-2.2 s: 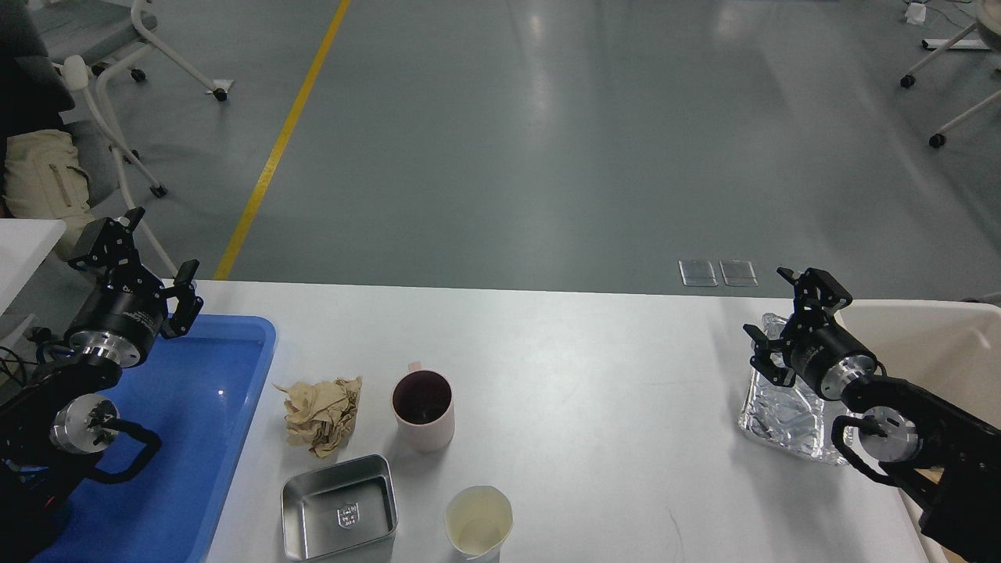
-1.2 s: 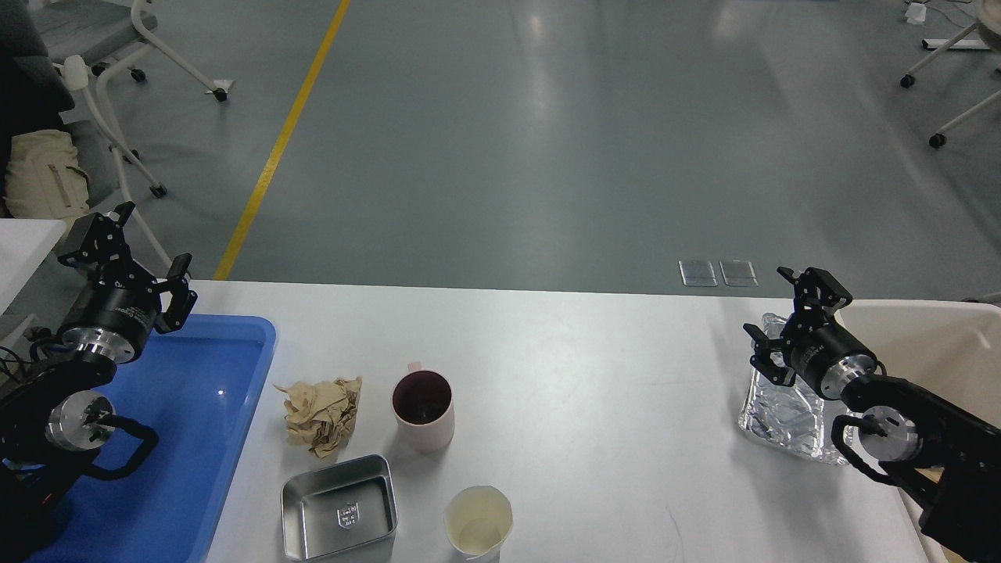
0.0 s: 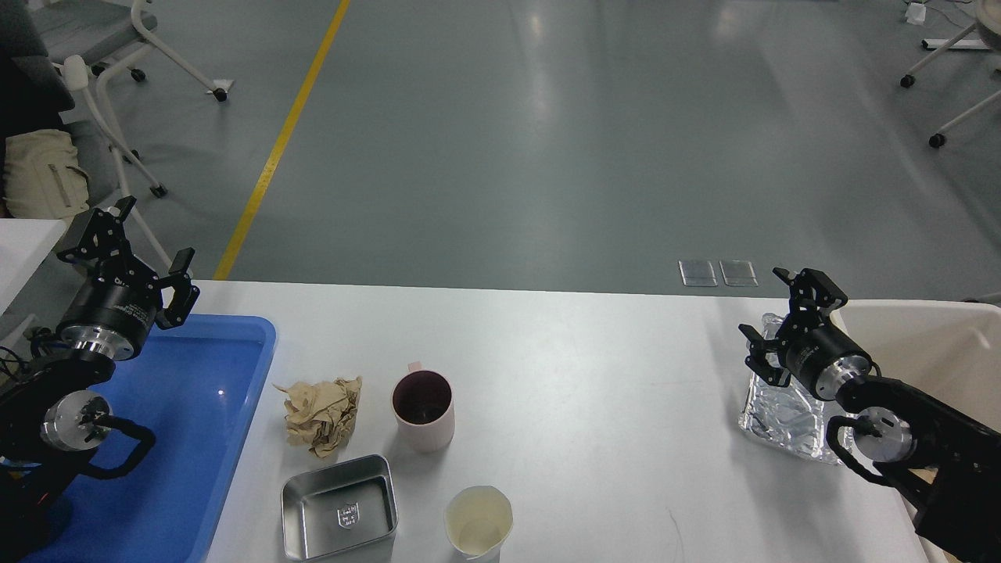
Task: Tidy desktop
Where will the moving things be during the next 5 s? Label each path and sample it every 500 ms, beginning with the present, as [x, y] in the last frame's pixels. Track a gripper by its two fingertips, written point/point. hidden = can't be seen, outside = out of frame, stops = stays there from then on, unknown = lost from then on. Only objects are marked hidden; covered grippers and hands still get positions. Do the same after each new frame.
robot's left gripper: [135, 199]/[187, 246] [128, 198]/[181, 247] [128, 202]/[181, 251] [135, 217]/[168, 274] [129, 327]/[115, 374] outside outside outside [116, 400]/[62, 425] [212, 376]/[161, 376] [328, 364]/[283, 352]
robot's right gripper: [773, 267]/[743, 318] [768, 269]/[737, 320] [768, 269]/[738, 320] [765, 269]/[734, 320] [758, 270]/[728, 320] [734, 260]/[704, 311] [722, 261]/[692, 312] [722, 264]/[692, 315] [722, 264]/[693, 315] [715, 268]/[686, 319] [716, 270]/[687, 321]

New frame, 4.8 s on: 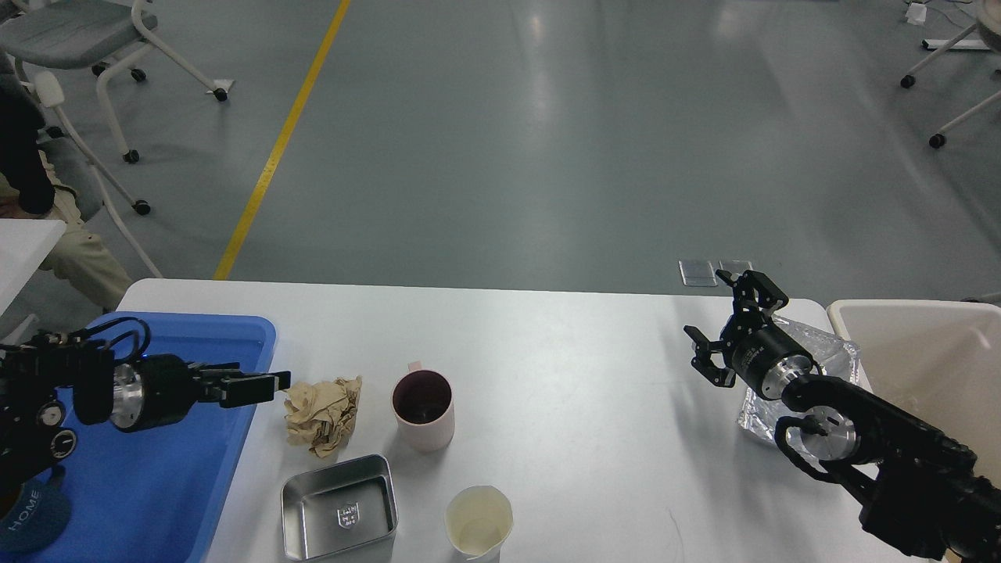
pink mug: [424, 410] [424, 410] [424, 410] [427, 426] [423, 433] [394, 415] [333, 364] [253, 355] [136, 355] [93, 400] [115, 447]
robot's left gripper: [284, 374]/[236, 366] [368, 374]/[327, 355] [422, 393]/[387, 372] [431, 395]/[422, 388] [409, 405]/[409, 405] [390, 393]/[389, 392] [309, 335]/[308, 335] [214, 333]/[213, 333] [104, 333]/[101, 333] [40, 404]/[38, 403] [55, 452]/[53, 450]
robot's right gripper: [716, 269]/[687, 320] [714, 271]/[686, 322] [712, 270]/[683, 321] [712, 271]/[683, 322] [713, 270]/[684, 321] [712, 270]/[683, 321] [704, 272]/[675, 323] [702, 272]/[674, 323] [696, 270]/[668, 321] stops

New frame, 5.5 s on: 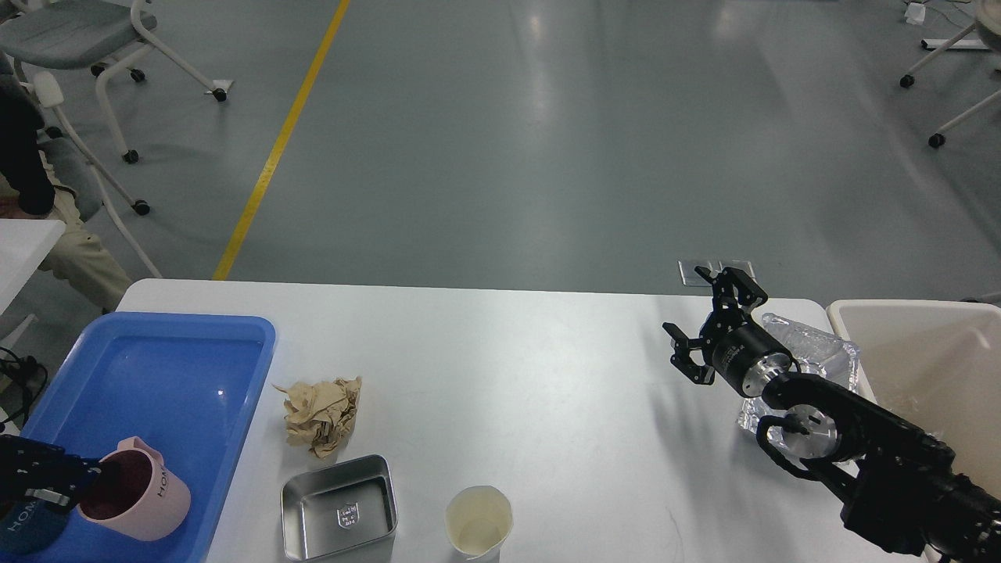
robot's left gripper: [113, 462]/[110, 460] [128, 474]/[101, 458] [126, 468]/[79, 448] [126, 350]/[71, 361] [115, 325]/[68, 351] [76, 363]/[26, 404] outside outside [89, 358]/[35, 393] [129, 380]/[69, 380] [217, 405]/[170, 385]

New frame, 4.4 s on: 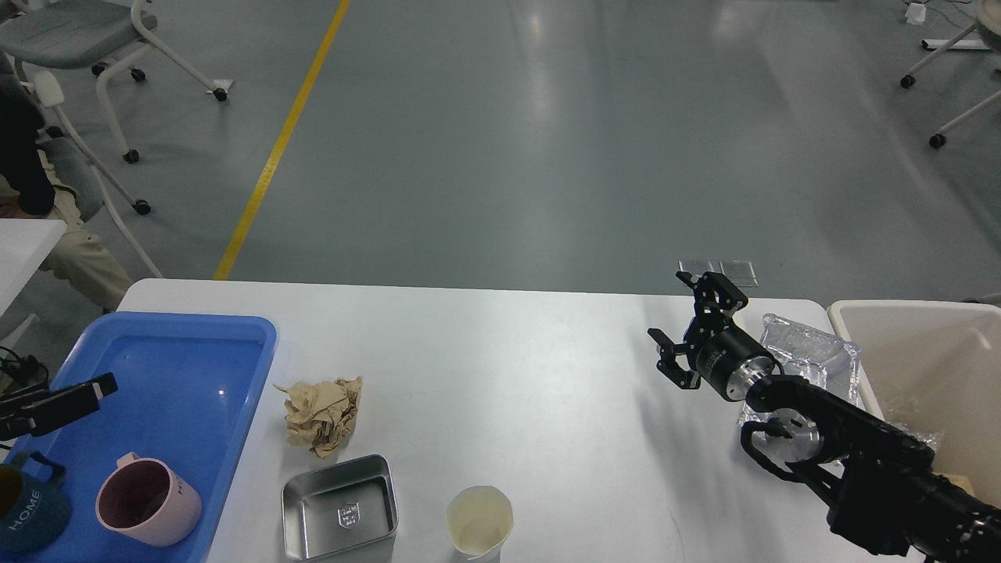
small stainless steel tray: [339, 510] [339, 510] [339, 510] [339, 510] [339, 509] [339, 506] [339, 503] [339, 498] [328, 471] [311, 413] [260, 350]
robot's left gripper: [114, 375]/[52, 384] [194, 399]/[144, 383] [282, 423]/[244, 394] [289, 484]/[267, 438] [318, 477]/[306, 444] [329, 474]/[325, 461] [316, 477]/[316, 477] [319, 477]/[319, 477] [308, 452]/[308, 452] [272, 400]/[271, 400] [239, 346]/[238, 345]

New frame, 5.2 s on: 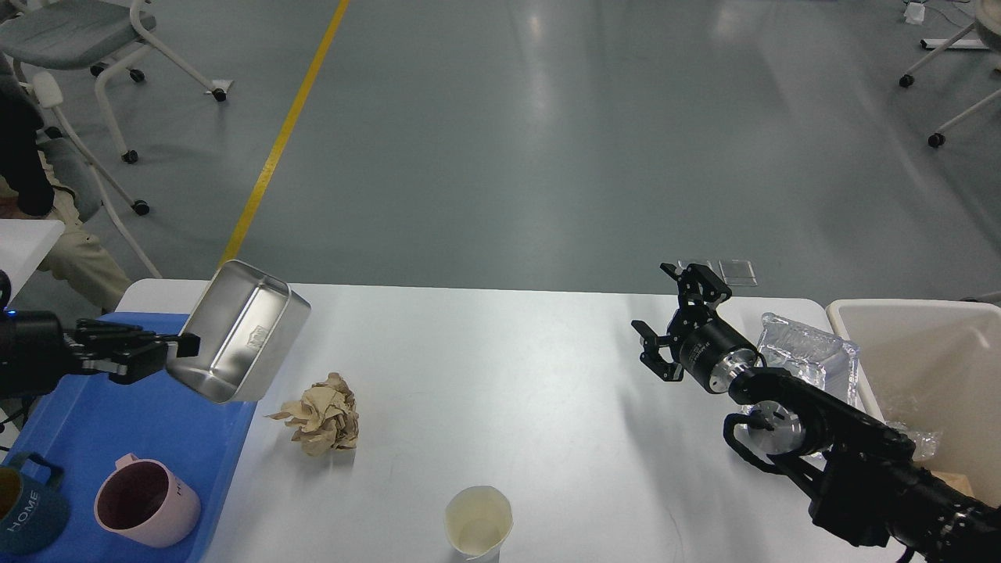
small stainless steel tray: [239, 332] [76, 304] [47, 317] [52, 347] [91, 365] [130, 383] [152, 398] stops
robot's left gripper: [193, 338]/[192, 337] [47, 322]/[45, 321] [6, 342]/[2, 342] [17, 371]/[13, 371] [65, 400]/[61, 400] [92, 392]/[88, 391] [117, 394]/[96, 386] [130, 380]/[82, 368] [190, 373]/[148, 373] [245, 300]/[217, 317] [230, 212]/[235, 250]

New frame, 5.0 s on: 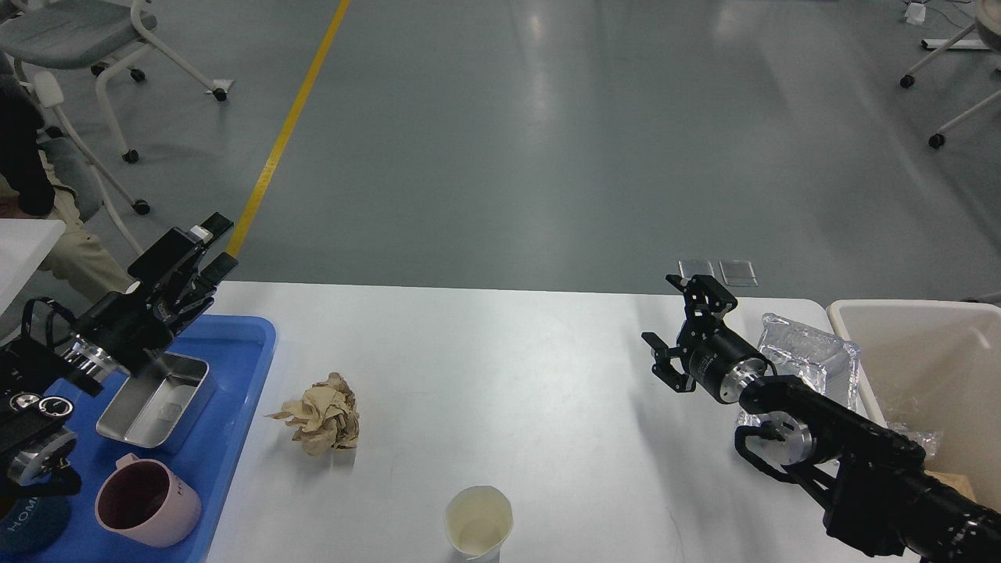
robot's left gripper: [230, 213]/[234, 251] [185, 195]/[219, 242] [163, 228]/[198, 278] [168, 235]/[203, 285] [182, 240]/[214, 289] [186, 239]/[218, 288] [202, 237]/[232, 286] [205, 243]/[233, 292] [197, 247]/[225, 296] stops
robot's right gripper: [666, 273]/[644, 326] [667, 277]/[646, 329] [669, 258]/[647, 310] [760, 209]/[735, 264] [827, 248]/[815, 307] [910, 346]/[935, 401] [960, 365]/[996, 421] [936, 373]/[968, 427] [873, 421]/[897, 481] [791, 429]/[799, 494] [758, 399]/[754, 460]

